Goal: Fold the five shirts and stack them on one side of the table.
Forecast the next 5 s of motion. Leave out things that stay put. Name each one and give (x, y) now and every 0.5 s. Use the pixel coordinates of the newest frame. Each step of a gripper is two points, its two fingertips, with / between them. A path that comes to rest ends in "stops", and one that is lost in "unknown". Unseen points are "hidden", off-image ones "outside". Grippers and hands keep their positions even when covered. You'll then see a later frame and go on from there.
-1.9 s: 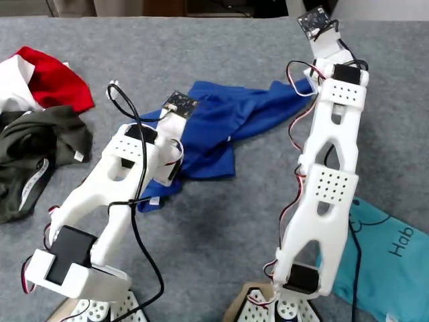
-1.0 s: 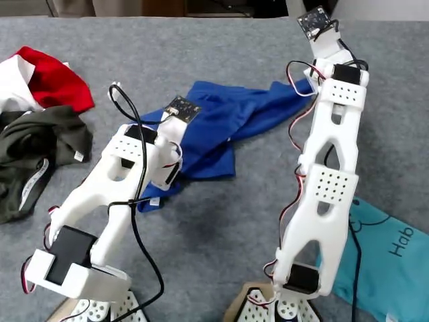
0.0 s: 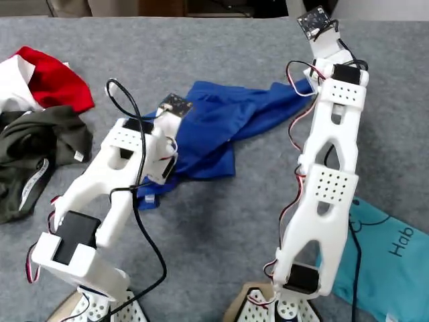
blue T-shirt: (204, 133) (205, 132) (206, 132) (202, 119) (222, 143) (238, 165) (224, 159) (204, 132) (207, 127) (210, 140) (213, 153)
left gripper: (146, 154)/(150, 158) (143, 142)/(147, 146) (140, 129)/(144, 133) (103, 70)/(107, 74) (49, 82)/(55, 84) (7, 93)/(14, 93) (30, 82)/(37, 83) (66, 65)/(72, 67) (83, 76)/(87, 79) (93, 101)/(97, 104) (103, 126)/(107, 130)
right gripper: (316, 86)/(320, 89) (313, 87)/(318, 90) (311, 87)/(315, 91) (330, 32)/(337, 36) (382, 50)/(388, 53) (420, 50)/(426, 52) (354, 10)/(363, 11) (276, 18)/(283, 19) (286, 31)/(292, 34) (297, 56)/(303, 59) (308, 82)/(313, 85)

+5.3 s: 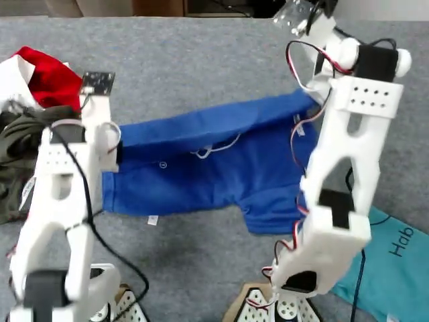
left gripper: (109, 141)/(113, 145) (103, 163)/(107, 167) (107, 180)/(111, 184) (110, 187)/(114, 191) (113, 195)/(117, 199) (115, 201)/(119, 207) (106, 193)/(111, 206) (93, 174)/(102, 187) (86, 163)/(96, 176) (84, 152)/(95, 164) (117, 135)/(129, 147)
right gripper: (314, 97)/(319, 101) (309, 156)/(313, 159) (317, 189)/(322, 193) (316, 197)/(321, 200) (316, 199)/(320, 203) (316, 199)/(322, 203) (318, 196)/(326, 204) (297, 200)/(308, 207) (275, 214)/(288, 221) (283, 187)/(296, 193) (281, 131)/(294, 137)

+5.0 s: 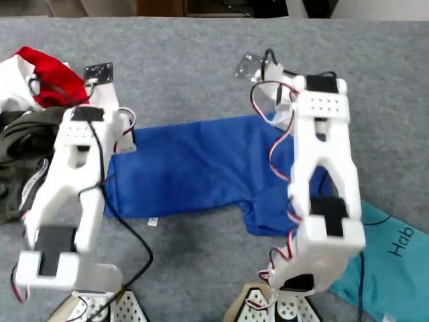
left gripper: (117, 135)/(129, 147) (107, 136)/(118, 147) (97, 131)/(108, 142) (90, 124)/(101, 133) (97, 141)/(108, 150) (108, 171)/(119, 181) (110, 186)/(120, 196) (111, 197)/(121, 207) stops
right gripper: (281, 131)/(294, 137) (283, 129)/(297, 134) (282, 119)/(295, 124) (280, 113)/(294, 117) (288, 144)/(301, 149) (291, 187)/(305, 192) (288, 209)/(302, 214) (285, 227)/(300, 231) (285, 228)/(299, 231) (282, 230)/(295, 233) (285, 228)/(292, 230)

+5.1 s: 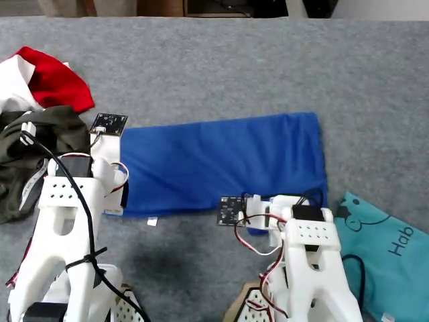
blue T-shirt: (217, 169) (214, 166) (207, 160) stops
left gripper: (111, 197)/(121, 207) (111, 197)/(121, 207) (111, 197)/(121, 208) (111, 199)/(121, 209) (111, 199)/(121, 209) (107, 191)/(119, 199) (99, 179)/(116, 181) (96, 178)/(117, 176) (96, 185)/(117, 181) (102, 182)/(118, 179) (110, 173)/(116, 172)
right gripper: (286, 227)/(291, 229) (286, 194)/(291, 195) (278, 155)/(283, 156) (265, 142)/(271, 143) (272, 140)/(285, 143) (291, 143)/(304, 147) (308, 138)/(322, 142) (316, 135)/(330, 140) (316, 135)/(330, 140) (316, 135)/(330, 140) (323, 133)/(336, 137)

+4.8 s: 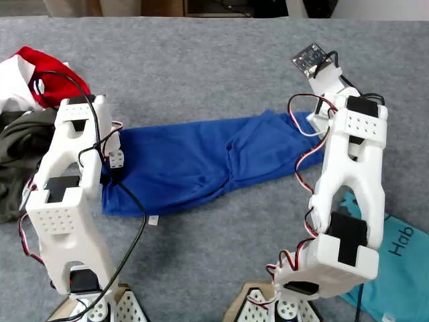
blue T-shirt: (206, 159) (207, 158) (220, 157) (205, 156) (197, 157) (195, 158) (194, 158) (194, 158) (195, 158) (195, 158) (211, 155)
left gripper: (111, 180)/(117, 179) (109, 163)/(115, 162) (162, 154)/(168, 154) (112, 155)/(118, 154) (101, 165)/(107, 164) (90, 169)/(106, 164) (83, 170)/(104, 164) (90, 171)/(108, 167) (98, 168)/(110, 166) (105, 166)/(111, 164) (142, 153)/(148, 152)
right gripper: (316, 135)/(330, 140) (332, 128)/(346, 133) (405, 117)/(418, 123) (404, 117)/(418, 122) (404, 117)/(418, 122) (403, 116)/(416, 122) (401, 115)/(414, 121) (399, 115)/(413, 120) (399, 115)/(413, 120) (399, 115)/(412, 120) (404, 117)/(417, 122)

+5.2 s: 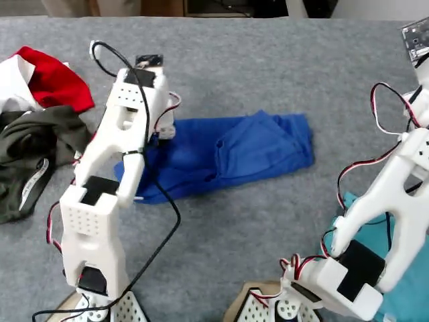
blue T-shirt: (217, 154) (233, 152) (247, 148) (253, 146) (256, 145) stops
left gripper: (156, 148)/(162, 147) (193, 135)/(199, 135) (237, 129)/(243, 129) (269, 138)/(276, 138) (278, 140)/(290, 139) (261, 120)/(276, 115) (192, 108)/(205, 109) (165, 123)/(179, 124) (160, 160)/(173, 160) (178, 177)/(191, 180) (192, 193)/(205, 197)
right gripper: (406, 117)/(420, 123) (406, 117)/(420, 123) (416, 120)/(428, 125) (416, 120)/(428, 125) (416, 120)/(428, 125) (406, 117)/(419, 123) (299, 138)/(313, 143) (265, 159)/(278, 163) (285, 168)/(298, 172) (318, 161)/(331, 166) (291, 129)/(304, 134)

